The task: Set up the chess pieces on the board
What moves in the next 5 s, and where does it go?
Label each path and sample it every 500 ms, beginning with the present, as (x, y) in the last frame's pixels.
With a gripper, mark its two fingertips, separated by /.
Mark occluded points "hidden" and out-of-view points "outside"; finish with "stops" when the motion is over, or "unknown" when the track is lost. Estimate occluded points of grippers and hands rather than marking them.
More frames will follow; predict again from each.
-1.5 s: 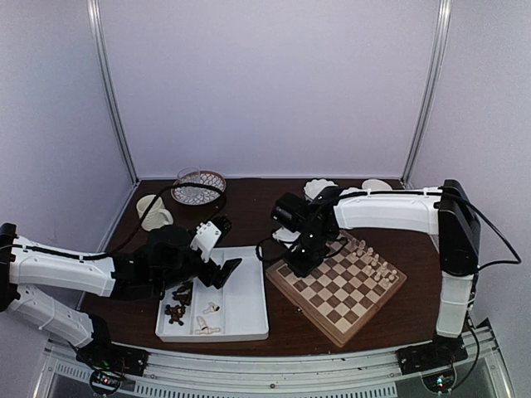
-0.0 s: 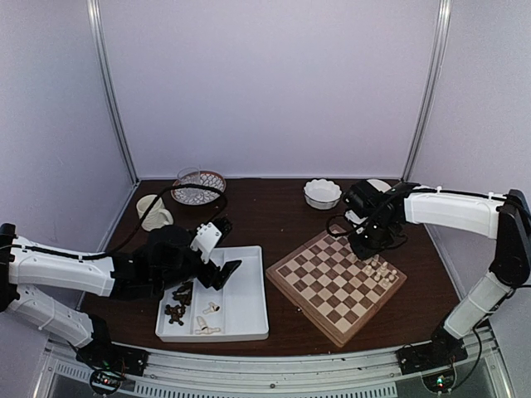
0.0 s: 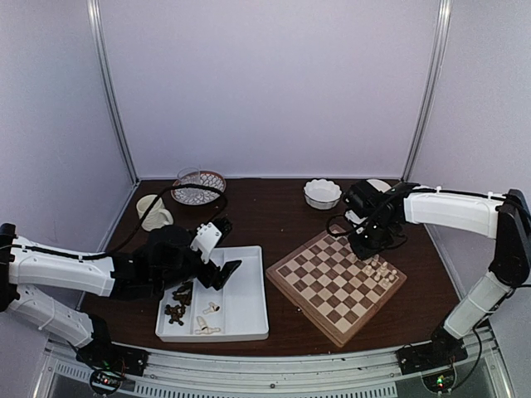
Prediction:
robot's left gripper: (216, 239)/(240, 262) (217, 239)/(240, 262) (217, 239)/(241, 263) (218, 240)/(241, 263) (218, 240)/(241, 263) (218, 258)/(234, 271) (206, 266)/(217, 269) (193, 294)/(206, 296) (201, 302)/(215, 303) (199, 303)/(213, 309) (200, 307)/(215, 316)
robot's right gripper: (360, 255)/(364, 253) (359, 259)/(362, 257) (359, 260)/(363, 258) (357, 262)/(366, 258) (352, 254)/(362, 249) (295, 233)/(306, 228) (294, 229)/(305, 223) (293, 228)/(305, 221) (288, 233)/(299, 226) stops

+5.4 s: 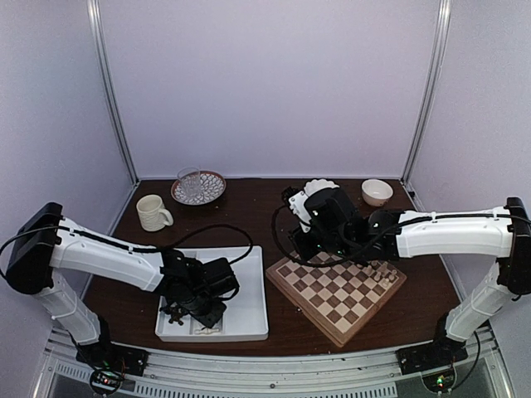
white pawn: hidden hidden (217, 279) (231, 273) (245, 267) (249, 251) (253, 245) (260, 243) stops
white pawn: hidden hidden (213, 283) (226, 276) (239, 270) (243, 255) (247, 250) (254, 248) (256, 245) stops
robot's left gripper: (208, 311)/(215, 317) (210, 301)/(213, 303) (210, 286)/(213, 288) (222, 287)/(224, 289) (238, 275)/(240, 279) (244, 261)/(245, 265) (247, 255)/(248, 259) (256, 254)/(257, 258) stops
robot's right gripper: (287, 236)/(298, 228) (285, 237)/(296, 229) (263, 262)/(272, 250) (254, 279)/(262, 259) (263, 277)/(266, 259) (267, 260)/(269, 247) (264, 256)/(265, 245) (263, 252)/(263, 243) (264, 249)/(264, 242) stops

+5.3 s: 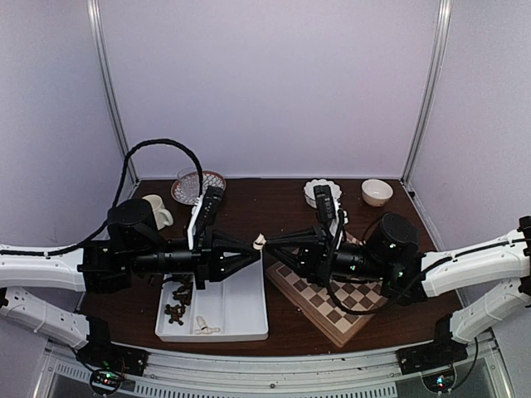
white pawn: (261, 240) (283, 206) hidden hidden hidden hidden (333, 263) stops
white pawn: (257, 245) (231, 250) (223, 247) (228, 245) (233, 242) (232, 238) (233, 238) stops
robot's left gripper: (259, 251)/(259, 255) (233, 254)/(234, 257) (220, 257)/(223, 260) (240, 244)/(243, 245) (230, 242)/(233, 244) (230, 240)/(232, 242) (230, 241)/(233, 243) stops
robot's right gripper: (266, 246)/(266, 243) (284, 215)/(286, 213) (313, 238)/(315, 236) (338, 242)/(340, 240) (338, 258)/(340, 256) (337, 260)/(339, 258) (332, 263)/(337, 257) stops

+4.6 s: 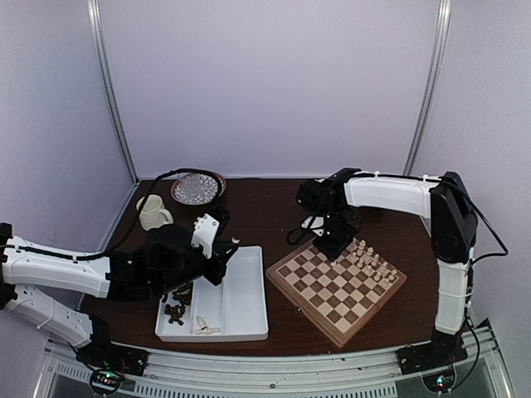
white pawn: (334, 263) (334, 263) (334, 263) hidden hidden (345, 251) stops
robot's right gripper: (331, 260)/(337, 253) (332, 261)/(337, 255) (332, 262)/(337, 256) (332, 263)/(336, 258) (337, 258)/(339, 256) (344, 248)/(346, 246) (345, 248)/(346, 247) (346, 250)/(347, 248) (344, 252)/(348, 248) (342, 251)/(348, 246) (337, 233)/(346, 225)

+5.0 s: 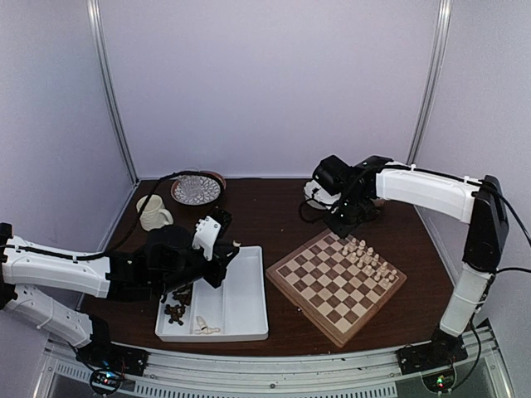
white pawn: (236, 244) (241, 248) (261, 267) (271, 272) (270, 266) hidden hidden (262, 262) (252, 264) (240, 276) (232, 283)
robot's left gripper: (234, 247)/(237, 249) (240, 251)/(243, 254) (258, 269)/(259, 270) (270, 279)/(271, 279) (269, 271)/(270, 272) (268, 272)/(270, 274) (245, 252)/(250, 267) (218, 249)/(227, 281) (228, 269)/(235, 305) (232, 274)/(237, 301) (234, 278)/(237, 296)
robot's right gripper: (337, 233)/(346, 225) (299, 256)/(314, 224) (273, 299)/(280, 256) (262, 295)/(268, 260) (262, 285)/(268, 263) (264, 278)/(267, 267) (266, 280)/(269, 269) (259, 269)/(263, 259) (242, 279)/(245, 273) (231, 289)/(233, 285) (230, 289)/(231, 285)

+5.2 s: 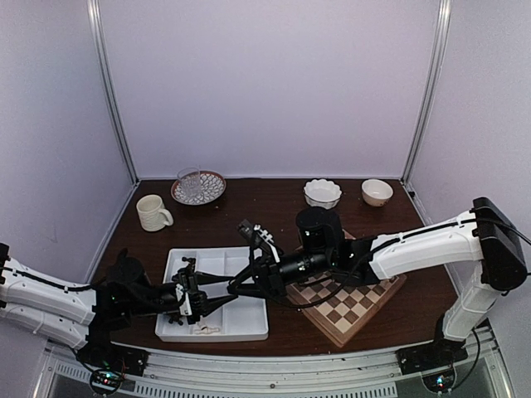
white pawn: (231, 284) hidden (242, 286) (270, 288) (305, 285) (321, 288) hidden (314, 295) stops
robot's left gripper: (234, 279)/(237, 295) (235, 284)/(236, 290) (240, 282)/(241, 288) (274, 285)/(275, 290) (306, 286)/(307, 290) (320, 290)/(321, 294) (317, 295)/(319, 299) (308, 278)/(316, 300) (259, 249)/(275, 282) (201, 256)/(217, 272) (204, 281)/(214, 296)
robot's right gripper: (229, 290)/(230, 286) (228, 293)/(229, 289) (236, 288)/(241, 270) (279, 231)/(304, 216) (326, 210)/(355, 207) (342, 204)/(371, 204) (344, 202)/(373, 203) (346, 201)/(375, 202) (327, 211)/(356, 208) (307, 225)/(332, 217) (306, 226)/(331, 217)

